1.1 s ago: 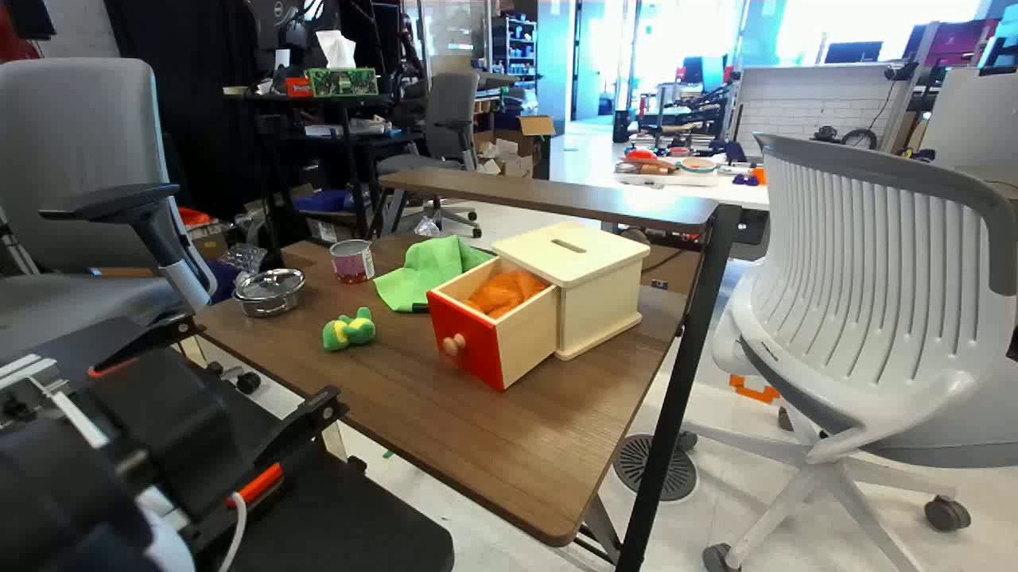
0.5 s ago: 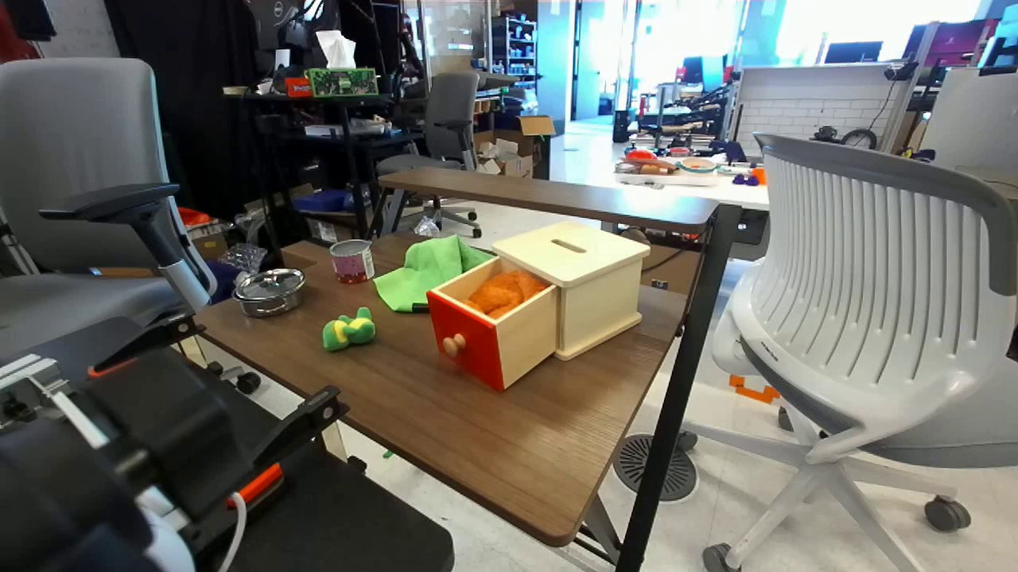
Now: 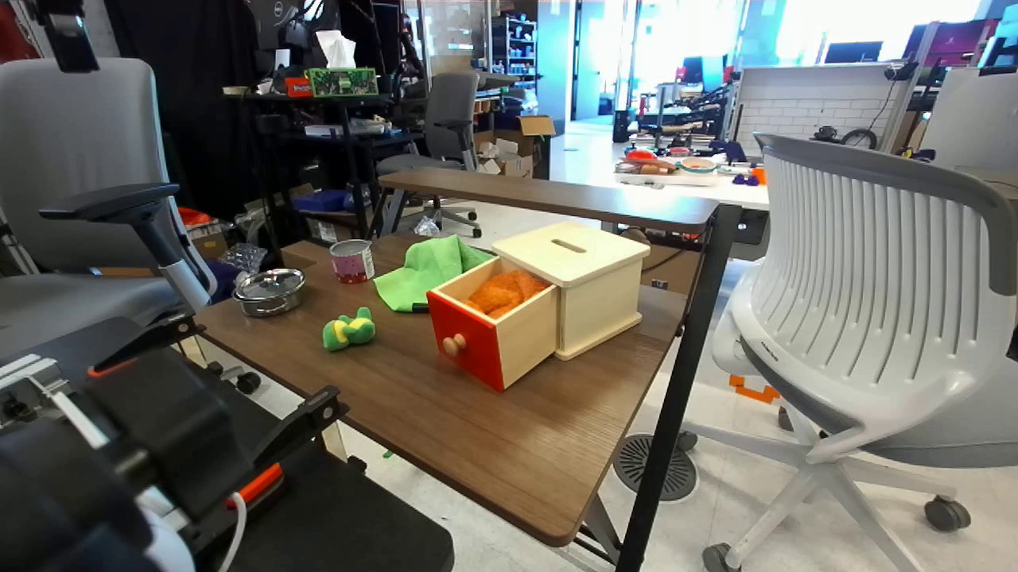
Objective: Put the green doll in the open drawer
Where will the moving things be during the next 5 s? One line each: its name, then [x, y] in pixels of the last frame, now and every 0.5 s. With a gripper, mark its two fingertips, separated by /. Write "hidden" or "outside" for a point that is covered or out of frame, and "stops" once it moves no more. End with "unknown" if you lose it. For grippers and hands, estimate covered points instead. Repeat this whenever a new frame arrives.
green and yellow plush doll: [348, 331] [348, 331] [348, 331] [348, 331] [348, 331] [348, 331] [348, 331] [348, 331] [348, 331] [349, 327] [348, 308]
gripper: [88, 68]/[82, 71] [148, 109]/[142, 113] [174, 178]/[171, 174] [231, 219]/[222, 206] [299, 255]/[285, 235] [315, 294]/[301, 268] [330, 311]/[316, 283] [340, 328]/[329, 298] [361, 344]/[350, 317] [364, 343]/[359, 332] [360, 324]/[358, 319]

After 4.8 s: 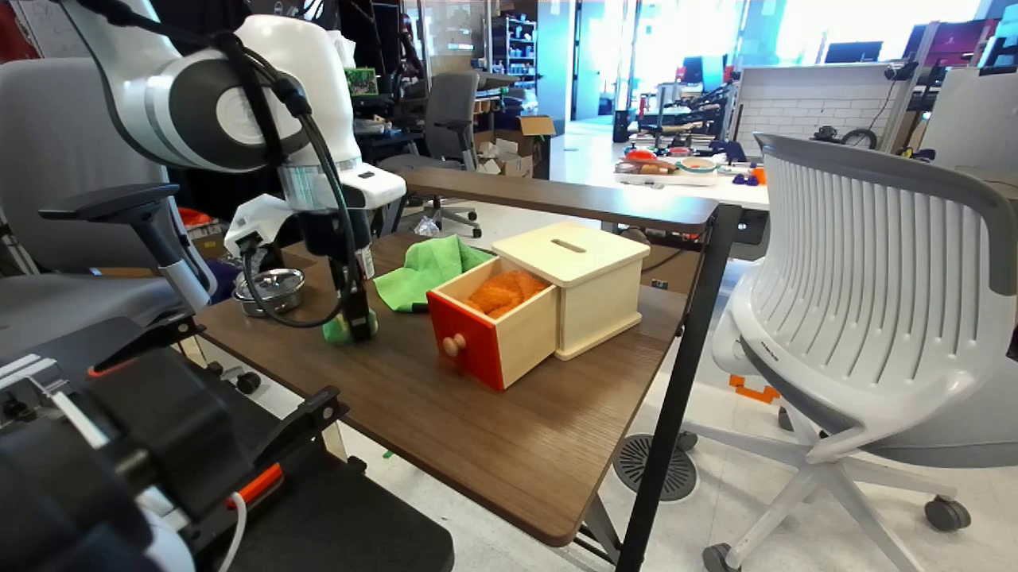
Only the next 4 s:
green and yellow plush doll: [350, 326] [359, 276] [397, 235] [431, 231] [452, 247] [468, 268] [479, 280] [488, 280] [494, 286]
gripper: [362, 337]/[360, 331] [367, 288]/[365, 284] [412, 244]/[410, 240] [449, 238]/[446, 233] [469, 256]/[465, 251] [481, 287]/[478, 282] [495, 294]/[492, 288] [502, 297]/[491, 278] [503, 281]/[486, 249]

